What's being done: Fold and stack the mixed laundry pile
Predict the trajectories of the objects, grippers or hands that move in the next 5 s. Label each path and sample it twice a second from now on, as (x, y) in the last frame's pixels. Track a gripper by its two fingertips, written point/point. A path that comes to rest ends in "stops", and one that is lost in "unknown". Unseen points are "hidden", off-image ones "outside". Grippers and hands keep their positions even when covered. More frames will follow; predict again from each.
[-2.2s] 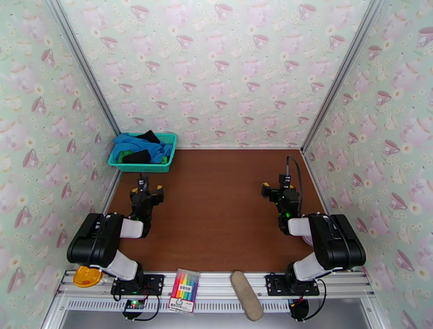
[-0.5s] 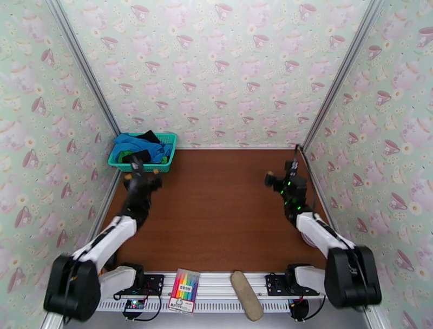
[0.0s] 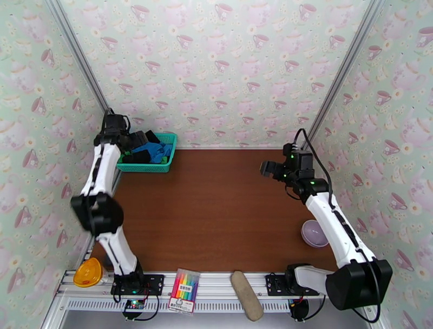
blue T-shirt: (142, 148) (142, 148) (142, 148) (142, 148) (143, 148) (148, 134) (152, 125) (149, 135) (147, 150) stops
green garment: (136, 156) (136, 156) (136, 156) (136, 156) (136, 156) (142, 142) (145, 133) (139, 143) (140, 157) stops
left gripper: (133, 140)/(146, 137) (127, 144)/(140, 139) (130, 152)/(143, 147) (132, 149)/(139, 147) (134, 147)/(136, 146) (138, 118)/(140, 118) (141, 97)/(143, 98) (139, 116)/(142, 114) (136, 148)/(146, 138) (130, 143)/(140, 133) (132, 137)/(134, 136)
right gripper: (260, 171)/(268, 167) (254, 181)/(262, 175) (251, 184)/(258, 179) (247, 184)/(255, 178) (244, 184)/(252, 178) (243, 183)/(248, 177) (242, 183)/(245, 177) (241, 185)/(244, 179) (238, 188)/(240, 181) stops

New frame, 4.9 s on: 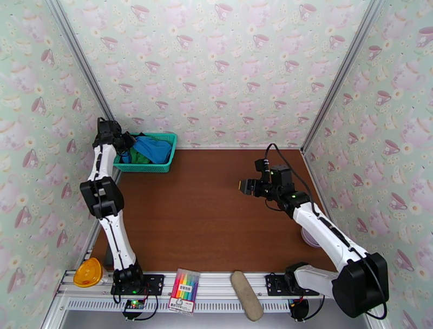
blue T-shirt: (147, 150) (144, 139) (154, 133) (150, 132) (149, 133) (155, 131) (161, 136) (168, 144) (201, 144) (224, 148) (221, 167)
green garment: (140, 155) (139, 152) (144, 159) (144, 159) hidden (144, 158) (144, 157) (145, 157) (147, 154) stops
left gripper: (133, 142)/(135, 141) (130, 114)/(131, 114) (142, 98)/(143, 98) (138, 95)/(140, 95) (133, 88)/(136, 88) (141, 92)/(143, 92) (146, 101)/(148, 101) (149, 112)/(151, 112) (180, 114)/(182, 114) (204, 134)/(205, 134) (206, 174)/(210, 171)
right gripper: (239, 188)/(242, 181) (223, 189)/(226, 182) (166, 177)/(183, 158) (161, 171)/(175, 156) (177, 158)/(191, 147) (177, 150)/(181, 147) (184, 144)/(185, 142) (192, 138)/(193, 137) (220, 115)/(221, 114) (240, 119)/(241, 117) (233, 172)/(235, 171)

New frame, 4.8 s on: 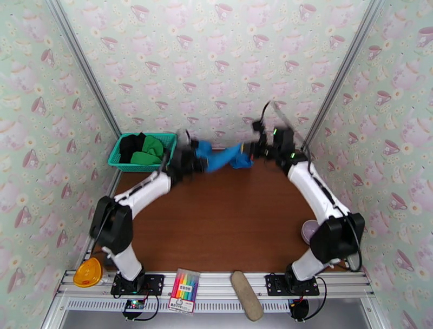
blue T-shirt: (223, 156) (216, 184) (215, 189) (216, 193) (215, 200) (214, 204) (214, 205) (214, 207) (213, 208) stops
left gripper: (206, 163)/(208, 163) (208, 191)/(214, 183) (193, 170)/(201, 166) (189, 194)/(191, 194) (188, 218)/(191, 216) (185, 223)/(191, 219) (181, 214)/(190, 207) (181, 216)/(188, 211) stops
right gripper: (241, 148)/(242, 147) (222, 208)/(223, 206) (224, 190)/(231, 184) (224, 223)/(226, 221) (236, 214)/(241, 210) (243, 201)/(249, 197) (246, 186)/(250, 183) (243, 189)/(248, 185) (240, 192)/(245, 188) (239, 193)/(243, 189) (236, 191)/(239, 188)

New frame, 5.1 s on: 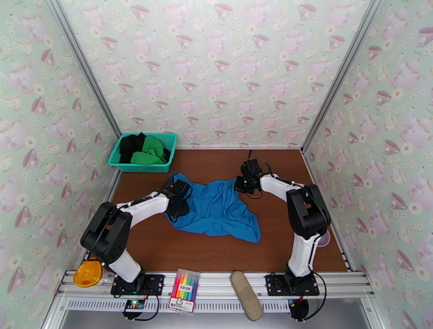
blue T-shirt: (210, 208) (209, 209) (208, 209) (208, 209) (208, 209) (213, 207) (223, 203) (231, 200) stops
left gripper: (181, 217)/(188, 213) (181, 216)/(188, 212) (180, 216)/(188, 212) (177, 214)/(186, 209) (173, 203)/(183, 195) (176, 193)/(184, 186) (182, 206)/(187, 202) (186, 213)/(188, 212) (180, 201)/(183, 199) (176, 191)/(178, 189) (175, 194)/(179, 188)
right gripper: (235, 189)/(237, 186) (216, 189)/(220, 184) (212, 193)/(218, 185) (204, 192)/(210, 187) (216, 186)/(218, 185) (235, 176)/(237, 175) (246, 165)/(248, 164) (256, 158)/(258, 157) (256, 163)/(260, 162) (256, 168)/(261, 167) (252, 171)/(258, 170)

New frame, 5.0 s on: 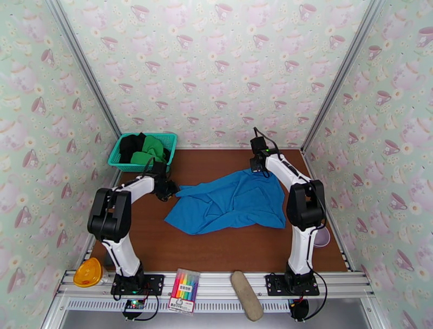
blue T-shirt: (231, 201) (231, 201) (233, 203) (239, 215) (245, 227) (248, 234) (235, 221) (223, 207) (222, 203) (222, 202) (226, 202)
left gripper: (175, 194)/(179, 188) (177, 193)/(179, 189) (169, 190)/(171, 189) (125, 181)/(128, 181) (81, 172)/(85, 173) (57, 165)/(61, 166) (112, 165)/(115, 165) (167, 165)/(168, 164) (183, 161)/(185, 160) (188, 160)/(195, 156) (183, 167)/(191, 161)
right gripper: (252, 171)/(258, 170) (252, 171)/(257, 170) (253, 171)/(256, 171) outside outside outside outside (252, 156)/(254, 155) (253, 153)/(255, 152) (255, 154)/(260, 153) (261, 165)/(266, 163)

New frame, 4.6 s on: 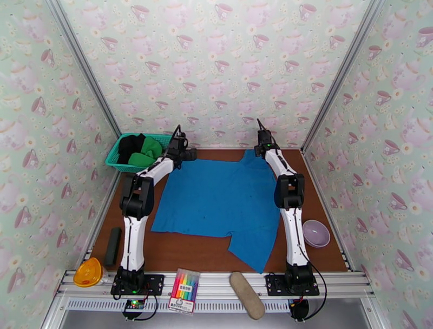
blue T-shirt: (223, 202) (227, 201) (231, 201) (236, 201) (244, 201) (244, 201) (243, 202) (238, 201) (234, 200) stops
left gripper: (189, 160)/(197, 155) (181, 169)/(189, 163) (173, 177)/(181, 170) (168, 190)/(176, 182) (172, 221)/(180, 211) (174, 231)/(183, 223) (175, 227)/(178, 225) (169, 204)/(171, 202) (163, 200)/(165, 199) (163, 192)/(165, 191) (164, 193)/(166, 192)
right gripper: (255, 155)/(261, 153) (262, 167)/(267, 166) (269, 180)/(273, 178) (275, 189)/(279, 187) (277, 183)/(284, 179) (262, 181)/(269, 175) (261, 188)/(269, 181) (247, 207)/(261, 204) (253, 257)/(268, 257) (246, 269)/(260, 267) (245, 271)/(256, 269)

